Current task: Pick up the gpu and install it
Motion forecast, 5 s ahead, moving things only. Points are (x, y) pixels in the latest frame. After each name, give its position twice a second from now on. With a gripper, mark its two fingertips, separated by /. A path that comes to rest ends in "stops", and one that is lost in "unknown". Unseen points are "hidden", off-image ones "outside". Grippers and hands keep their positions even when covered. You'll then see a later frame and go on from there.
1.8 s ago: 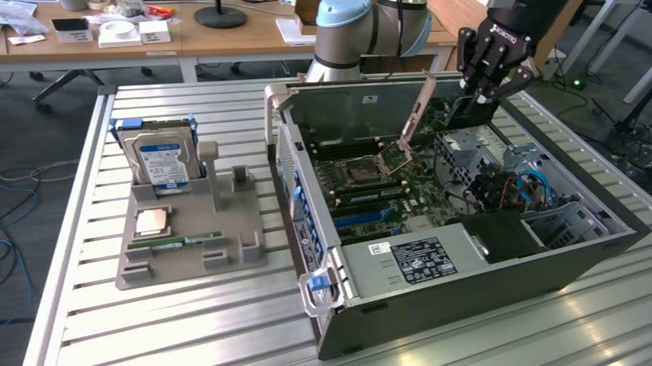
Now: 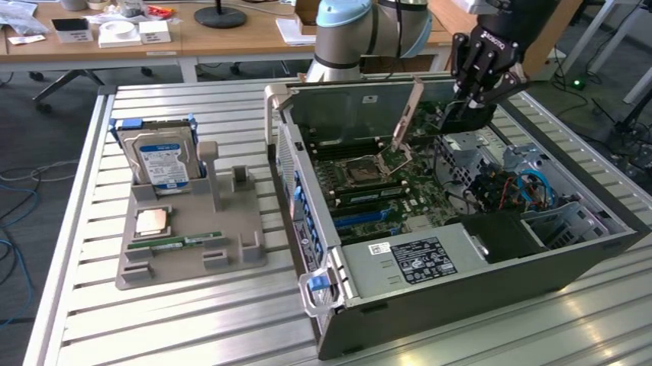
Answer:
graphics card with metal bracket: (444, 116) (440, 118) (439, 119) (439, 119) (437, 119) (434, 120) (432, 121) (430, 121) (427, 122) stops
gripper: (456, 108)/(462, 115) (452, 111)/(458, 118) (451, 112)/(457, 119) (451, 112)/(457, 119) (450, 112)/(456, 119) (447, 113)/(453, 120) (444, 114)/(450, 120) (442, 114)/(448, 121) (439, 114)/(445, 121) stops

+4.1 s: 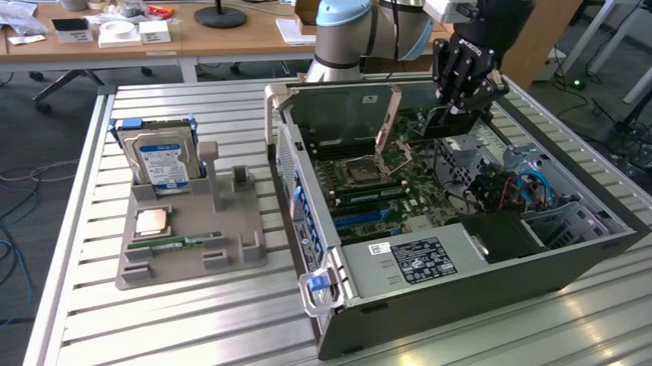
graphics card with metal bracket: (427, 122) (425, 123) (424, 124) (422, 125) (420, 126) (418, 128) stops
gripper: (439, 114)/(444, 121) (437, 114)/(442, 121) (436, 115)/(441, 121) (434, 116)/(440, 123) (430, 120)/(435, 127) stops

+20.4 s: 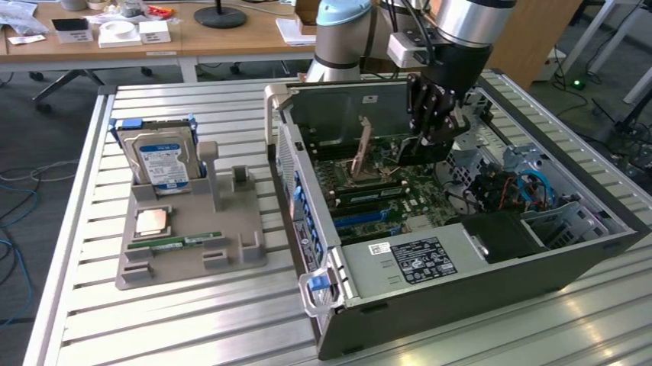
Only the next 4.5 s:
graphics card with metal bracket: (401, 149) (400, 151) (399, 153) (398, 155) (397, 156) (396, 157) (395, 159) stops
gripper: (413, 143)/(418, 150) (412, 144)/(417, 151) (410, 147)/(414, 154) (410, 147)/(414, 154) (409, 149)/(413, 156) (408, 150)/(412, 157) (407, 152)/(411, 159) (406, 154)/(411, 161) stops

